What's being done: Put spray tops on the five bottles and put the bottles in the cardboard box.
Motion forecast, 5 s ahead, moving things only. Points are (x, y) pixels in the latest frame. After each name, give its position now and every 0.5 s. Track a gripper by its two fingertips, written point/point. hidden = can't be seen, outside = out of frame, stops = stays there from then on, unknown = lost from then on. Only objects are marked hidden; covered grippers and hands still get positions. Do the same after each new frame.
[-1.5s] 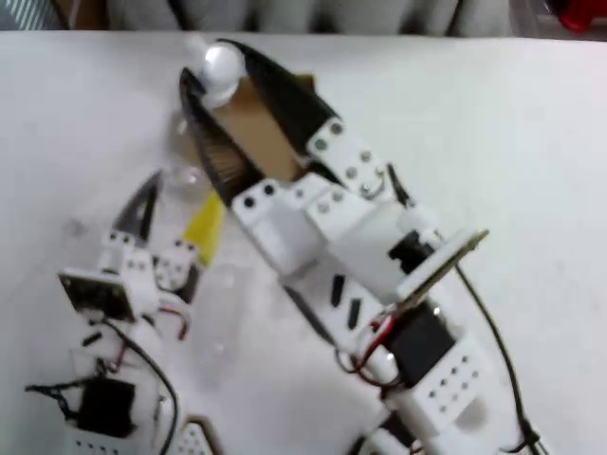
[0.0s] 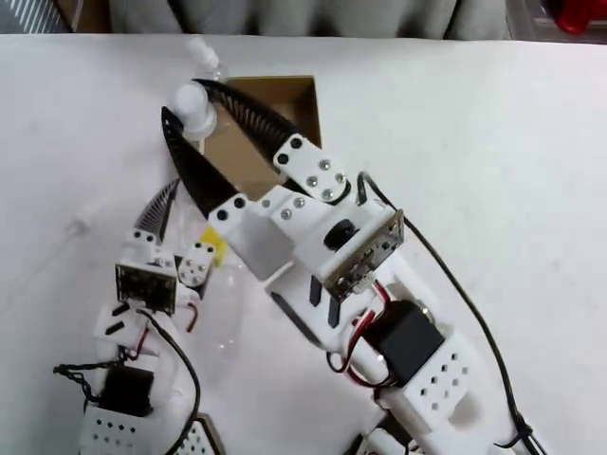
clear spray bottle with white top: (192, 169) (190, 172) (189, 176) (188, 178) (187, 180) (188, 173) (187, 172) (186, 171) (184, 178) stops
right gripper: (164, 107)/(193, 80) (159, 117)/(188, 90) (155, 127)/(183, 101) (151, 135)/(178, 111) (151, 138)/(178, 114) (158, 124)/(188, 105) (156, 123)/(186, 105) (154, 124)/(183, 107) (153, 139)/(181, 122) (156, 133)/(186, 120) (168, 118)/(181, 112)

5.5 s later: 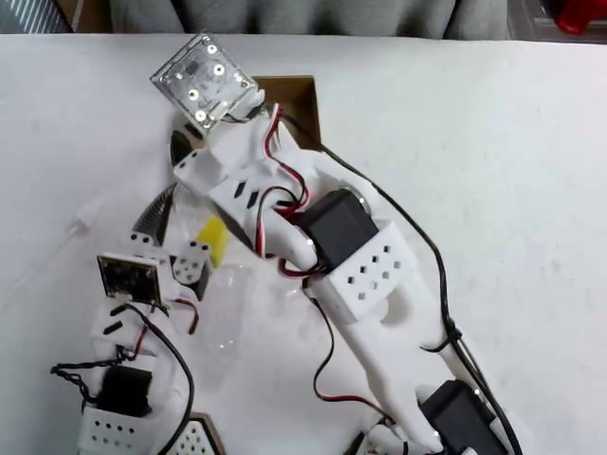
clear spray bottle with white top: (186, 179) (186, 180) (178, 183) (168, 180) (165, 165) (147, 162) (148, 169) (166, 188) (171, 201) (169, 188) (171, 162)
left gripper: (176, 182)/(227, 201) (176, 182)/(226, 202) (158, 177)/(212, 186) (146, 173)/(203, 173) (145, 164)/(198, 157) (127, 163)/(177, 150) (127, 168)/(178, 155) (143, 184)/(197, 177) (138, 200)/(201, 190) (132, 189)/(198, 175) (136, 161)/(198, 147)
right gripper: (175, 131)/(186, 125) (179, 133)/(188, 129) (213, 115)/(227, 108) (249, 206)/(263, 194) (230, 270)/(236, 258) (192, 280)/(198, 269) (176, 283)/(184, 273) (188, 274)/(196, 264) (196, 264)/(202, 254) (199, 260)/(205, 251) (203, 257)/(209, 250)

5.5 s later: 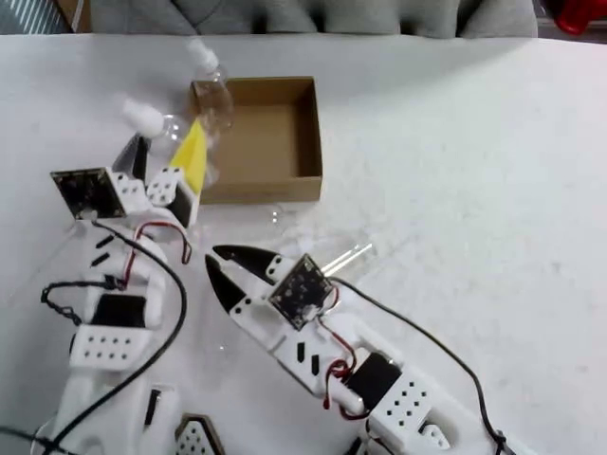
clear spray bottle with white top: (172, 136) (181, 117) (190, 114) (198, 112) (204, 113) (208, 115) (212, 115) (213, 117) stops
left gripper: (140, 133)/(198, 118) (157, 107)/(209, 101) (165, 105)/(215, 100) (174, 103)/(223, 99) (180, 103)/(229, 101) (184, 106)/(231, 105) (188, 107)/(235, 105) (189, 107)/(236, 105) (188, 108)/(238, 106) (186, 109)/(246, 112) (184, 110)/(250, 117)

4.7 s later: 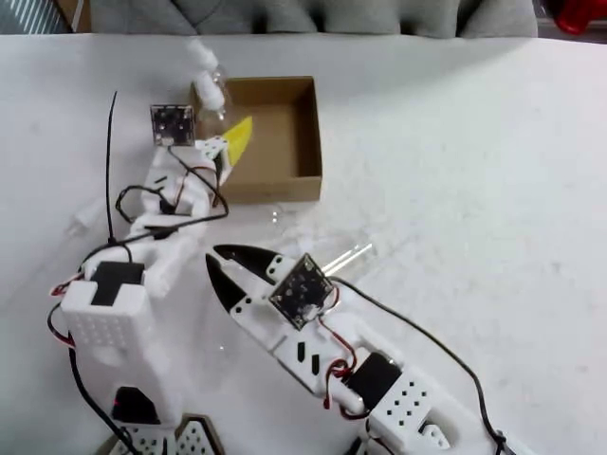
left gripper: (185, 110)/(251, 117) (184, 113)/(248, 117) (175, 124)/(237, 122) (147, 157)/(211, 149) (131, 222)/(195, 208) (128, 246)/(196, 234) (128, 249)/(175, 243) (127, 250)/(153, 248) stops
right gripper: (207, 254)/(213, 248) (207, 254)/(213, 248) (207, 254)/(213, 248) (207, 254)/(213, 248) (207, 254)/(213, 248) (269, 201)/(276, 196) (297, 177)/(308, 172) (309, 165)/(325, 159) (307, 165)/(325, 160) (308, 167)/(325, 162) (311, 168)/(323, 164)

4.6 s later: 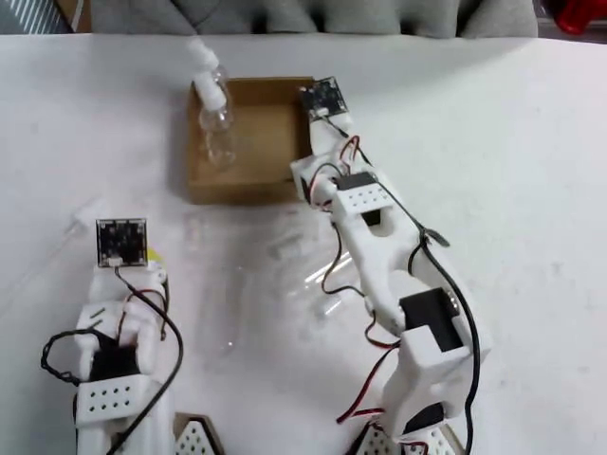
clear spray bottle with white top: (215, 122) (213, 121) (215, 122) (221, 124) (225, 126) (227, 127) (234, 132) (239, 135) stops
clear spray bottle with white top: (211, 85) (211, 85) (214, 86) (221, 87) (226, 89) (229, 90) (233, 95) (236, 98) stops
brown cardboard box: (255, 140) (253, 141) (255, 142) (260, 145) (263, 147) (265, 149) (271, 151) (276, 154) stops
right gripper: (308, 168)/(325, 163) (312, 168)/(323, 164) (316, 169)/(324, 166) (320, 171)/(328, 169) (322, 174)/(330, 171) (324, 177)/(331, 173) (332, 177)/(339, 173) (339, 179)/(347, 175) (340, 183)/(351, 178) (340, 187)/(355, 178) (339, 176)/(356, 167)

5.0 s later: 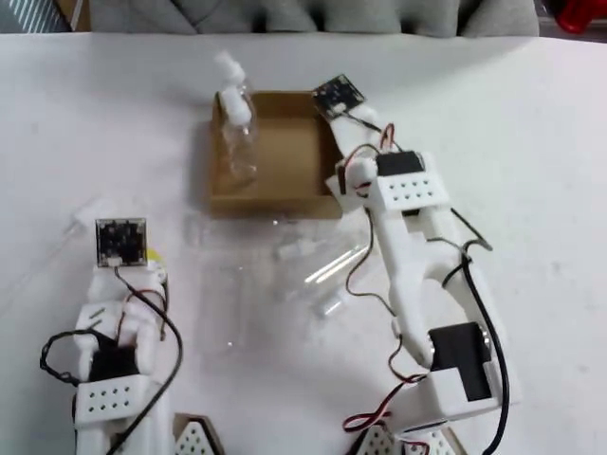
clear topless bottle: (222, 322) (222, 322) (222, 322) (222, 322) (222, 322) (222, 322) (222, 322) (222, 322) (222, 322) (212, 324) (199, 327)
left gripper: (127, 250)/(153, 248) (127, 250)/(153, 248) (127, 250)/(153, 248) (127, 250)/(153, 248) (127, 250)/(153, 248) (127, 250)/(153, 248) (122, 244)/(145, 243) (182, 246)/(204, 254) (232, 267)/(250, 278) (226, 278)/(241, 292) (172, 280)/(189, 290)
right gripper: (339, 176)/(356, 167) (345, 177)/(362, 169) (379, 202)/(395, 196) (420, 244)/(435, 240) (446, 286)/(459, 285) (460, 318)/(472, 317) (450, 321)/(462, 320) stops

